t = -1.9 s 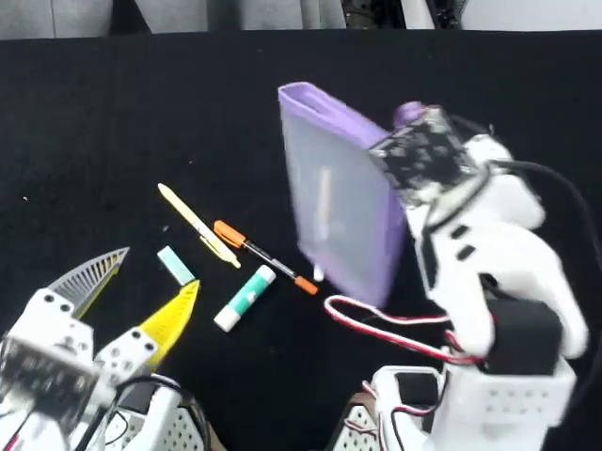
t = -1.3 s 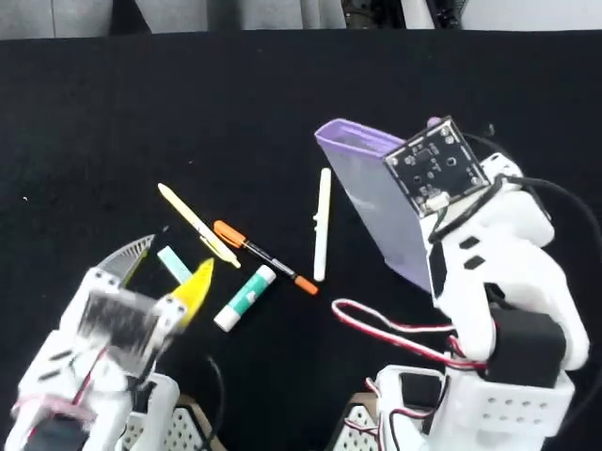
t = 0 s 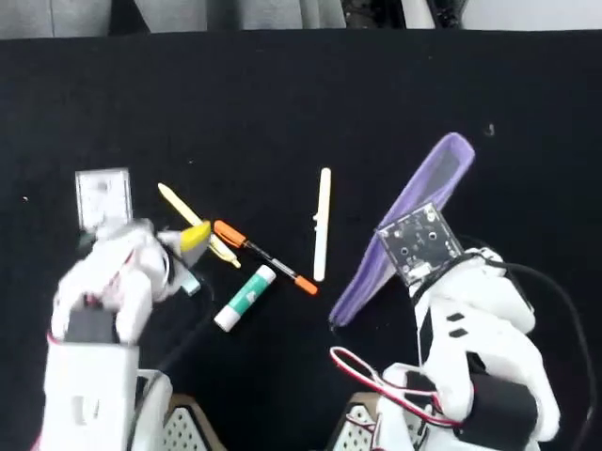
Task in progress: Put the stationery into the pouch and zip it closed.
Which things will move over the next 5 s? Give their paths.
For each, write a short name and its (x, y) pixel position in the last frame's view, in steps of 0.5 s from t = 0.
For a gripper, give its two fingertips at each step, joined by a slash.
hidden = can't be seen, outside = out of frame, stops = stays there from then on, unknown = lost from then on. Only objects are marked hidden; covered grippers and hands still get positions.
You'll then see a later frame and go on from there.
purple mesh zipper pouch: (403, 230) (403, 232) (407, 235) (411, 239) (395, 234) (376, 231) (348, 229) (345, 237) (357, 249) stops
yellow click pen: (199, 225) (199, 225) (199, 225) (199, 225) (175, 205) (150, 189) (126, 196) (144, 150) (196, 80) (297, 77) (328, 115)
left gripper: (139, 225)/(210, 222) (162, 202)/(211, 186) (171, 217)/(208, 195) (181, 231)/(206, 205) (160, 203)/(178, 186) (139, 182)/(151, 172) (114, 191)/(125, 181) (136, 141)/(147, 133) (195, 64)/(208, 58) (290, 67)/(309, 62) (318, 103)/(342, 105)
right gripper: (402, 246)/(413, 241) (400, 245)/(411, 240) (403, 246)/(414, 241) (405, 247)/(417, 241) (395, 241)/(407, 236) (383, 234)/(394, 228) (359, 218)/(372, 212) (367, 229)/(380, 223) (392, 254)/(404, 247) stops

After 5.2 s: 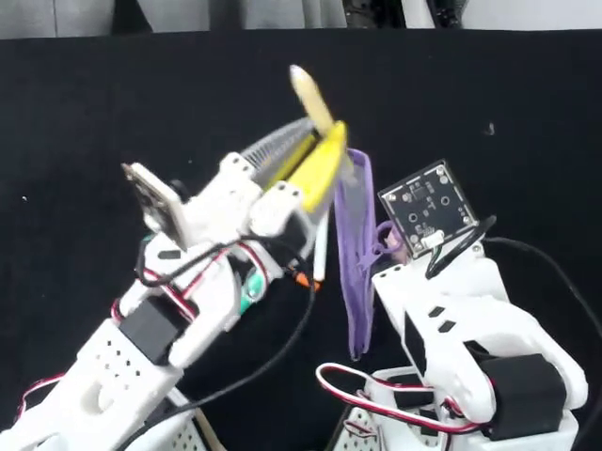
yellow click pen: (329, 133) (356, 224) (356, 228) (356, 232) stops
cream capped pen: (322, 225) (322, 225) (322, 225) (322, 225) (321, 224) (319, 222) (315, 190) (310, 137) (314, 103) (351, 144) (371, 155)
left gripper: (319, 118)/(343, 122) (349, 158)/(385, 174) (333, 174)/(366, 183) (316, 190)/(347, 192) (304, 204)/(331, 200) (311, 207)/(328, 206) (309, 175)/(326, 176) (301, 119)/(324, 121) (303, 83)/(330, 87) (344, 121)/(370, 131) (350, 125)/(374, 133)

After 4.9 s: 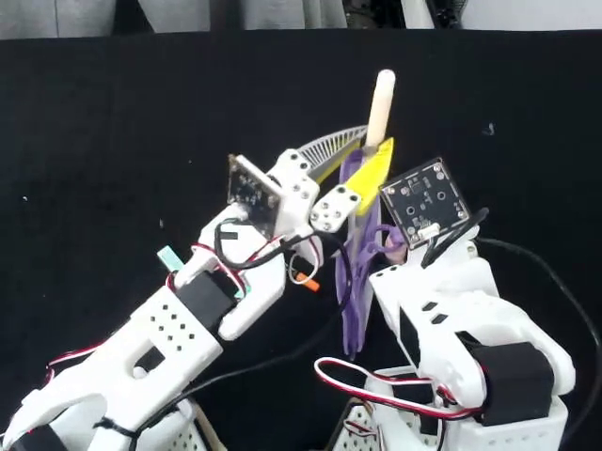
orange and black pen: (265, 256) (265, 256) (265, 256) (266, 254) (260, 229) (249, 188) (247, 143) (285, 95) (325, 123) (347, 148) hidden
left gripper: (371, 127)/(392, 138) (265, 116)/(300, 111) (199, 163)/(239, 142) (210, 230)/(234, 209) (217, 212)/(231, 195) (211, 164)/(225, 150) (210, 105)/(223, 93) (237, 26)/(253, 17) (299, 48)/(318, 42) (340, 78)/(372, 75) (306, 82)/(379, 73)

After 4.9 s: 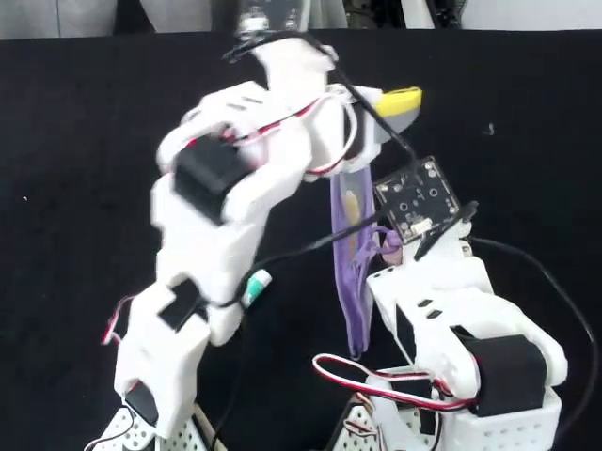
light teal eraser: hidden (179, 271) (179, 271) hidden hidden (179, 271) (177, 270) (171, 257) (159, 197) (228, 131) (300, 123)
left gripper: (343, 97)/(420, 89) (158, 23)/(213, 9) (153, 182)/(198, 158) (157, 248)/(201, 238) (158, 272)/(196, 262) (159, 268)/(186, 249) (158, 265)/(179, 246) (155, 251)/(172, 236) (142, 188)/(159, 174) (211, 104)/(228, 95) (288, 87)/(308, 87)

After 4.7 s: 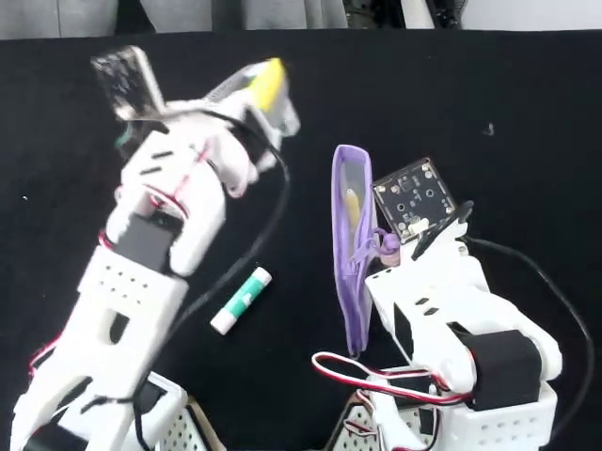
light teal eraser: (277, 103) (315, 137) (344, 163) hidden hidden hidden hidden hidden hidden hidden hidden
green and white glue stick: (241, 302) hidden hidden hidden (241, 302) (241, 302) (243, 301) (242, 312) (239, 285) (263, 168) (296, 102)
left gripper: (261, 64)/(278, 59) (305, 103)/(328, 106) (342, 136)/(370, 146) (345, 140)/(382, 154) (229, 123)/(270, 123) (224, 234)/(259, 239) (241, 269)/(269, 279) (247, 286)/(269, 300) (249, 259)/(271, 272) (261, 140)/(291, 151) (284, 73)/(323, 85)

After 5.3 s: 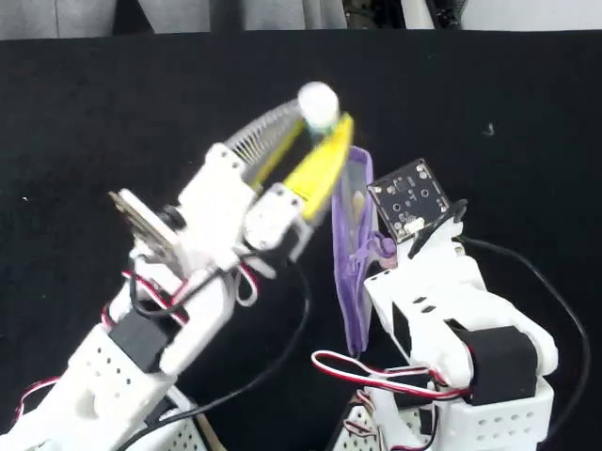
purple mesh zipper pouch: (355, 247) (355, 247) (356, 248) (356, 248) (355, 243) (355, 235) (339, 233) (337, 232) (336, 234) (337, 234) (340, 232)
green and white glue stick: (321, 125) (338, 158) (352, 160) hidden hidden hidden hidden hidden hidden hidden (339, 246)
left gripper: (306, 99)/(350, 115) (322, 134)/(362, 149) (342, 135)/(378, 149) (330, 121)/(374, 134) (285, 148)/(334, 163) (232, 214)/(281, 233) (277, 259)/(315, 288) (322, 252)/(354, 277) (315, 235)/(337, 248) (308, 229)/(324, 238) (305, 236)/(319, 247)
right gripper: (383, 260)/(394, 254) (383, 260)/(394, 254) (383, 260)/(395, 254) (384, 260)/(395, 254) (386, 244)/(397, 238) (389, 218)/(401, 211) (357, 215)/(367, 207) (357, 215)/(367, 207) (356, 215)/(366, 207) (373, 205)/(383, 197) (399, 190)/(408, 181)

